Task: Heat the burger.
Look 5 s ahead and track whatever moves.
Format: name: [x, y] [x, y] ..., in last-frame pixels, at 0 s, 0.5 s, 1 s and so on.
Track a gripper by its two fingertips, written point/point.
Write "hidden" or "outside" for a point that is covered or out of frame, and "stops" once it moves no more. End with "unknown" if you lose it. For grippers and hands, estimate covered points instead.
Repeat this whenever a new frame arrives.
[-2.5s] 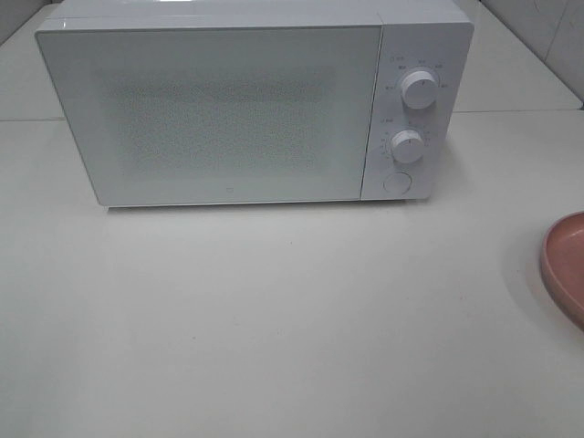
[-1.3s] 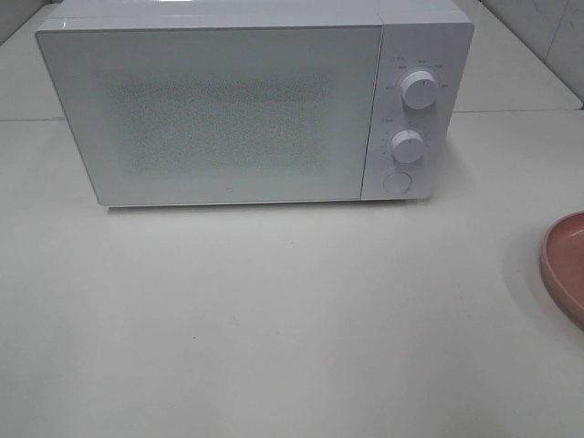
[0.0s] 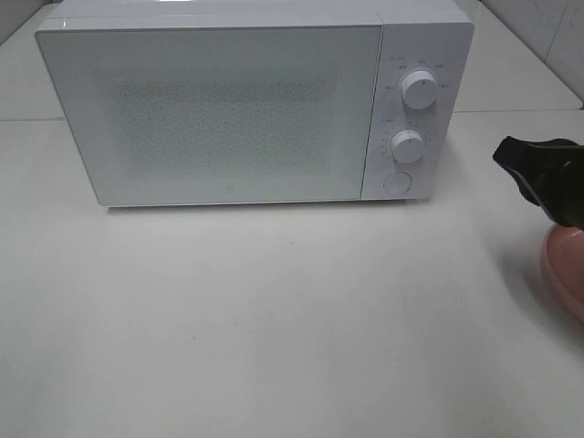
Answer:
white microwave door: [219, 118] [219, 118] [219, 118] [219, 118] [219, 118] [219, 118] [219, 118] [219, 118] [219, 118] [197, 159] [154, 194]
black robot gripper: [496, 152]/[495, 158] [467, 169]/[466, 174] [439, 185]/[438, 191] [419, 190]/[419, 195] [406, 186]/[406, 192] [393, 183]/[393, 189] [389, 181]/[389, 187] stops

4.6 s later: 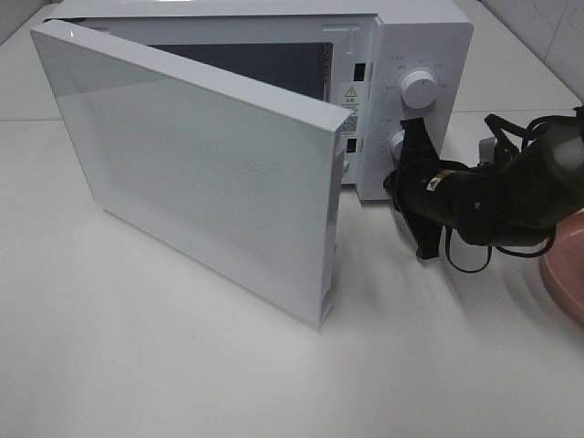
white microwave door: [192, 170] [145, 200] [135, 206] stops
black robot gripper: [387, 180]/[387, 185] [387, 179]/[387, 184] [387, 180]/[387, 185] [386, 183]/[386, 189] [386, 195]/[386, 200] [423, 206]/[418, 215] [497, 224]/[480, 243] [570, 242]/[542, 270] [582, 245]/[554, 277] [578, 251]/[551, 283] [573, 263]/[551, 289]

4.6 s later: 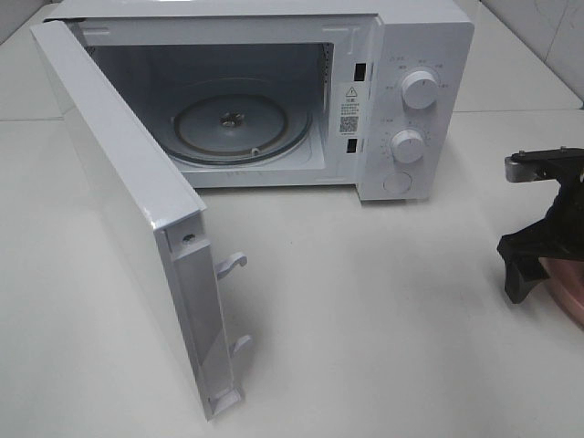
pink plate: [582, 274] [582, 277] [582, 281] [582, 282] [582, 283] [582, 281] [582, 277] [582, 277] [582, 278] [560, 278] [496, 275]
black robot gripper: [577, 252]/[550, 285] [573, 266]/[551, 291] [568, 279]/[552, 297] [570, 281]/[554, 297] [571, 283]/[557, 298] [573, 282]/[560, 296] [576, 278]/[565, 293] [581, 287]/[575, 302] [570, 295]/[566, 311] [539, 293]/[535, 309] [499, 282]/[498, 299]

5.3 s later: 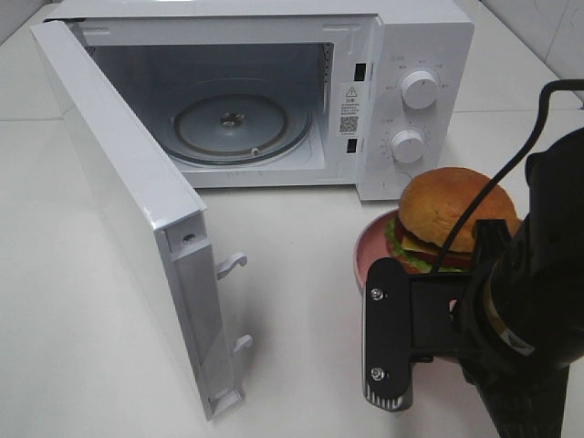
pink plate: [454, 270] [381, 258] [335, 235] [300, 209] [271, 182] [251, 165] [235, 155] [227, 147] [223, 139] [218, 131] [211, 123]
burger: [452, 227] [356, 212] [303, 191] [267, 167] [243, 142] [226, 125] [211, 118] [204, 113] [203, 107] [200, 101] [193, 93]
black robot gripper: [477, 272]/[477, 289] [411, 230]/[412, 250] [370, 199]/[374, 220] [336, 168]/[341, 190] [307, 137]/[311, 159] [285, 117]/[289, 139] [265, 107]/[270, 129] [253, 99]/[258, 122] [246, 92]/[252, 114] [240, 84]/[245, 107] [234, 74]/[241, 99]

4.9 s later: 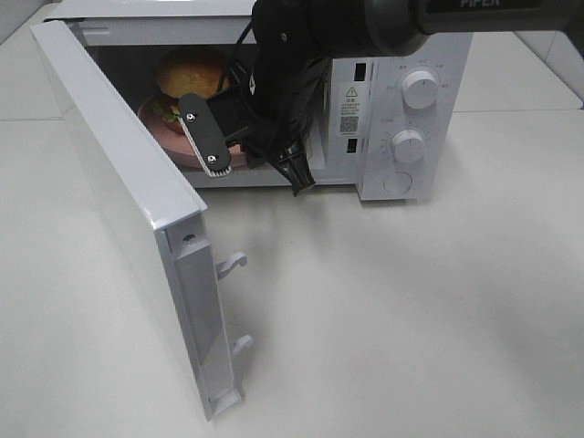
pink plate: [212, 124] [206, 119] [216, 117] [220, 118] stops
burger: [194, 94] [189, 88] [203, 86] [209, 87] stops
black robot gripper: [235, 75]/[242, 99] [228, 70]/[235, 95] [236, 70]/[243, 94] [240, 72]/[245, 96] [239, 72]/[247, 101] [240, 68]/[249, 109] [241, 65]/[251, 118] [244, 63]/[250, 125] [248, 64]/[250, 134] [257, 67]/[258, 141] [281, 71]/[282, 151]

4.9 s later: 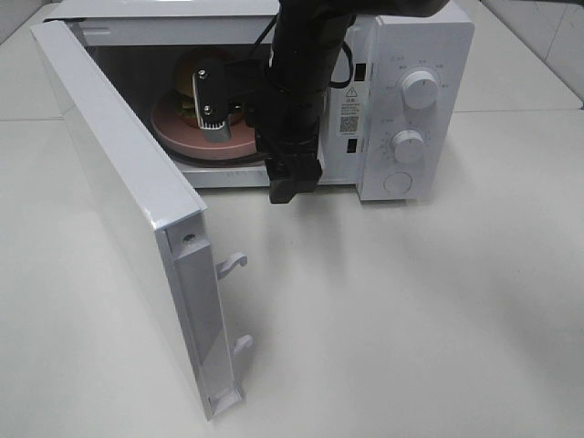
black robot gripper: [273, 71]/[275, 151] [311, 72]/[311, 154] [408, 76]/[393, 156] [511, 69]/[489, 144] [580, 57]/[560, 124] outside outside outside outside outside outside

